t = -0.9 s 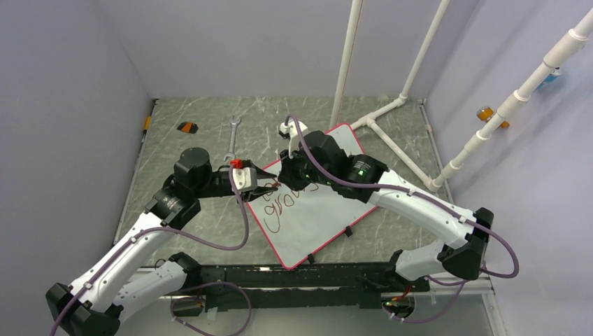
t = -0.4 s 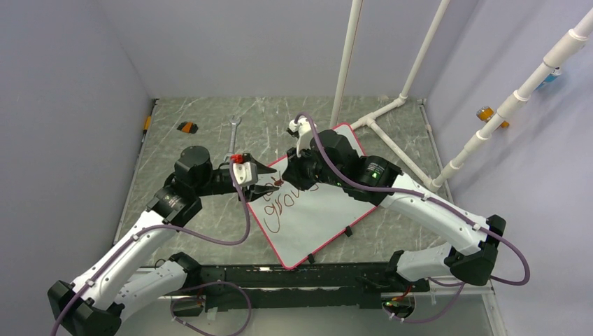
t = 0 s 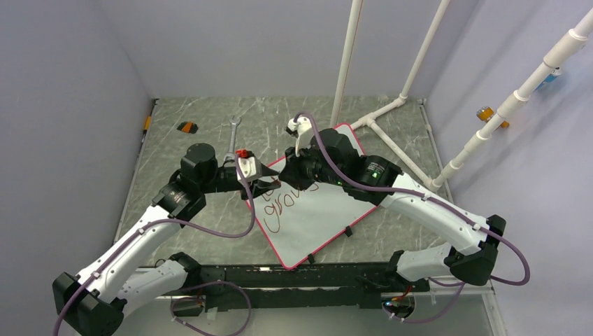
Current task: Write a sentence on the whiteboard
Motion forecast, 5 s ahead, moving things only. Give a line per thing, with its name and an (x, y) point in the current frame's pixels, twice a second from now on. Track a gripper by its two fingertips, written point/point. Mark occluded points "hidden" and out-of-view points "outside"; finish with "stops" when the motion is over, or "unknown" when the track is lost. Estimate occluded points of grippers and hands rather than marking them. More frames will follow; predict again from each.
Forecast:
red-capped whiteboard marker: (282, 178) hidden (279, 164) hidden hidden hidden (222, 212) (230, 211) stops
robot's left gripper: (279, 175)/(280, 184) (280, 180)/(280, 180) (277, 175)/(277, 175) (251, 145)/(251, 145) (206, 183)/(206, 183) (218, 213)/(218, 213) (221, 217)/(222, 217) (212, 216)/(224, 212) (192, 186)/(218, 180) (200, 157)/(229, 163) (257, 142)/(271, 152)
robot's right gripper: (280, 176)/(282, 174) (277, 175)/(280, 174) (281, 171)/(307, 155) (299, 175)/(324, 160) (303, 180)/(328, 165) (308, 184)/(333, 170) (308, 187)/(334, 172) (308, 187)/(334, 173) (311, 188)/(337, 174) (314, 190)/(340, 176) (323, 188)/(350, 175)

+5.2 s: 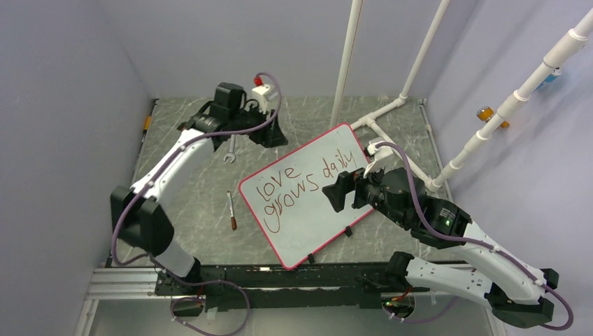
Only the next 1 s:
robot's left gripper: (278, 136)/(287, 142) (288, 135)/(300, 144) (273, 131)/(291, 146)
robot's right gripper: (324, 187)/(351, 175) (332, 194)/(358, 183) (338, 210)/(361, 199)

